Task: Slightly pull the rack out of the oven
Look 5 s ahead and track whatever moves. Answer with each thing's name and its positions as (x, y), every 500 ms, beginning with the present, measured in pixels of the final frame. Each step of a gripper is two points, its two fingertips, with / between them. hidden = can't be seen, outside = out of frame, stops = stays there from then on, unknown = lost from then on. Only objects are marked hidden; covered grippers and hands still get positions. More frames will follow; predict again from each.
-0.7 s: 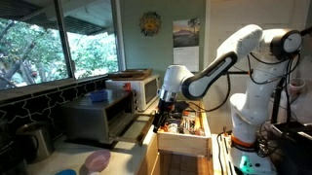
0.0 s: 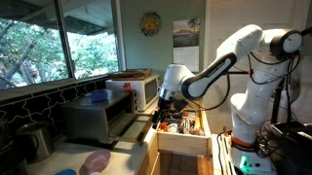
gripper: (161, 123)/(155, 129) (168, 102)/(160, 105) (164, 109)/(157, 114) (154, 116)/(149, 125) (151, 111)/(144, 118) (148, 108)/(141, 114) (142, 99)/(135, 105) (138, 96)/(131, 100) (138, 101)/(131, 105) (139, 99)/(132, 103) (137, 102)/(130, 108)

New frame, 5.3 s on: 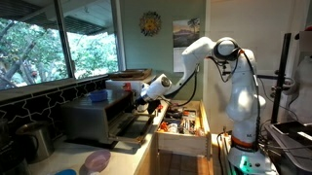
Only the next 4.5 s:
gripper: (135, 105)/(128, 111) (131, 103)/(124, 110) (126, 106)/(119, 112) (122, 107)/(115, 113) (122, 109)/(115, 114) (129, 109)/(121, 116) (136, 110)/(129, 117) (141, 110)/(135, 117) (137, 104)/(130, 110) (139, 105)/(133, 111)

